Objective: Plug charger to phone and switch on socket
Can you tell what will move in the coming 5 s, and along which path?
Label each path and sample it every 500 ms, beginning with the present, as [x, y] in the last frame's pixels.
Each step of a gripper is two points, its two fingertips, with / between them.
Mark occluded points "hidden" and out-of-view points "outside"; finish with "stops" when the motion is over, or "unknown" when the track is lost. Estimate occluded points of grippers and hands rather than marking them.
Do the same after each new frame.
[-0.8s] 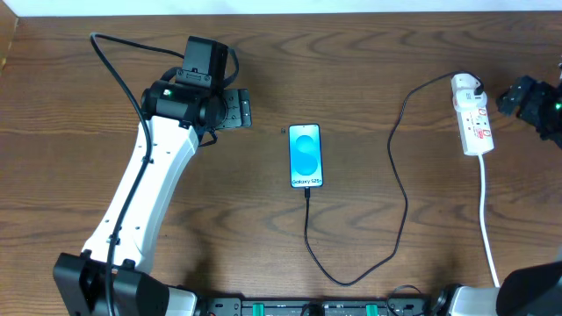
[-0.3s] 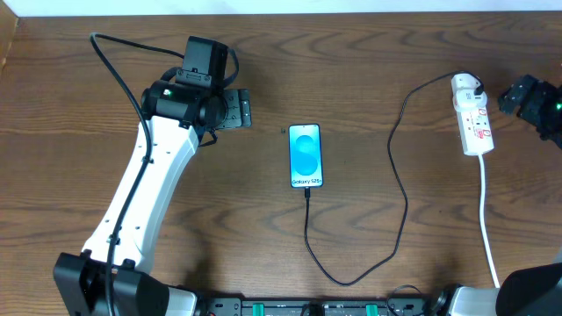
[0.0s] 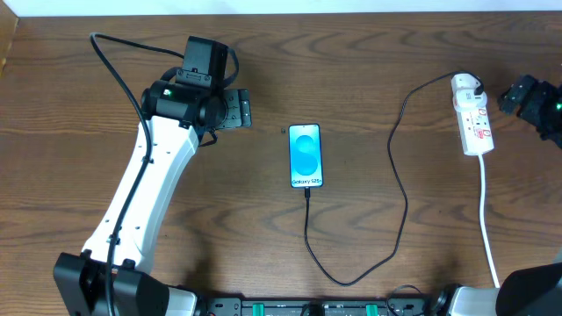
robot's left gripper: [200, 115]/[240, 110] [189, 125]/[231, 120] [179, 158]/[218, 151] [140, 158]/[178, 144] [129, 179]/[165, 164] [145, 185]/[184, 176] stops
robot's right gripper: [501, 98]/[544, 123] [501, 98]/[544, 123] [502, 98]/[544, 123] [502, 98]/[544, 123] [502, 98]/[544, 123] [502, 98]/[544, 123] [502, 98]/[544, 123] [502, 98]/[544, 123] [507, 82]/[552, 105] [461, 91]/[508, 100] [437, 143]/[484, 147]

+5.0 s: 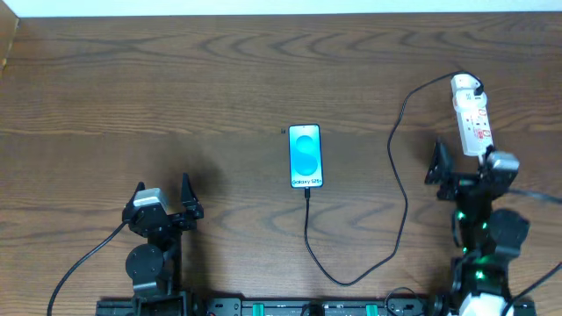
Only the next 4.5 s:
robot's right gripper: [437, 143]/[484, 147] [421, 166]/[471, 164] [423, 175]/[474, 174] [421, 176]/[472, 175] stops

